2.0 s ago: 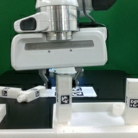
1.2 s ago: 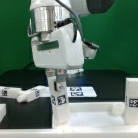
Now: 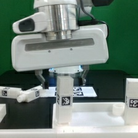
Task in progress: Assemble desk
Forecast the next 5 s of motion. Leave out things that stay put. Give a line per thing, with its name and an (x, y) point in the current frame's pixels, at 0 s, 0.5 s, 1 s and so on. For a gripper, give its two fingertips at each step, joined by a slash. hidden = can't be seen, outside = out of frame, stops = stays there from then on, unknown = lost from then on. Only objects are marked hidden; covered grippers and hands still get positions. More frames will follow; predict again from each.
gripper: (48, 87)/(77, 84) (54, 88)/(77, 86) (57, 87)/(68, 88) (56, 87)/(63, 89) (62, 87)/(60, 89) (59, 88)/(74, 90) (54, 89)/(78, 89) (58, 89)/(74, 89) (69, 88)/(70, 90) (66, 89)/(70, 91) (57, 89)/(78, 90)

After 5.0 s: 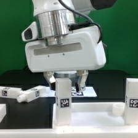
gripper: (57, 89)/(78, 90) (52, 90)/(81, 89) (57, 89)/(69, 89) (61, 88)/(64, 90) (69, 88)/(64, 91) (65, 87)/(68, 92) (58, 88)/(75, 91) (57, 87)/(72, 88) (65, 85)/(67, 88) (66, 86)/(64, 89) (68, 86)/(62, 90)

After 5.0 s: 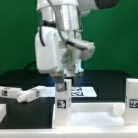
white desk leg: (63, 103) (63, 103) (63, 103) (63, 103) (63, 103) (63, 103) (63, 103) (63, 103) (68, 91) (91, 77) (118, 76)
white desk leg: (133, 102) (133, 102) (133, 102) (133, 102) (133, 102) (133, 102) (133, 102) (133, 101) (133, 87) (135, 69) (126, 67)
white desk top: (95, 118) (95, 118) (95, 118) (95, 118) (95, 118) (95, 118) (95, 118) (95, 117) (95, 107) (99, 96) (99, 96)
gripper: (68, 86)/(62, 90) (84, 71)/(81, 76) (84, 72)/(85, 76) (86, 74)/(88, 79) (85, 91)/(86, 99) (90, 105)/(92, 113) (88, 107)/(90, 113) (89, 110)/(89, 110) (88, 98)/(88, 99) (86, 91)/(86, 91) (74, 92)/(76, 92)

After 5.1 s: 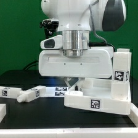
white desk leg: (121, 77) (136, 78) (132, 79) (115, 78) hidden hidden hidden hidden hidden (118, 92) (118, 92)
white desk leg: (122, 67) (100, 70) (80, 69) (60, 67) (57, 78) (56, 83) (58, 85) (60, 88) (61, 92) stops
white desk top: (98, 96) (99, 98) (92, 99) (81, 100) (89, 110) (89, 113) (91, 115) (93, 116) (95, 117) stops
gripper: (74, 92)/(76, 92) (74, 98)/(75, 98) (73, 101)/(74, 101) (82, 107)/(82, 107) (93, 119)/(92, 118) (92, 122)/(92, 121) (91, 125)/(90, 124) (101, 126)/(101, 125) (101, 128)/(99, 122) (87, 108)/(93, 99) (64, 95)/(81, 88)

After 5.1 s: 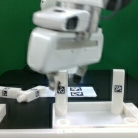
gripper: (54, 86)/(73, 81) (39, 77)/(65, 75) (18, 60)/(44, 60) (20, 60)/(44, 62) (21, 60)/(44, 61) (18, 67)/(41, 67) (14, 78)/(34, 78) (20, 79)/(39, 78) (22, 82)/(40, 82) (30, 91)/(47, 92) (33, 92)/(45, 93)

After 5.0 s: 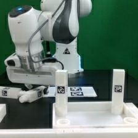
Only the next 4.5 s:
white desk leg: (34, 94) (49, 89) (52, 86) (51, 85) (47, 87) (42, 90) (37, 94) (34, 99) stops
gripper: (33, 92)/(45, 93) (47, 88)/(56, 87) (44, 87)/(51, 84) (44, 88)/(48, 84) (43, 90)/(41, 86) (33, 90)/(28, 87) (29, 95)/(24, 91) (32, 98)/(22, 90) (31, 92)/(25, 81) (20, 90)/(25, 79)

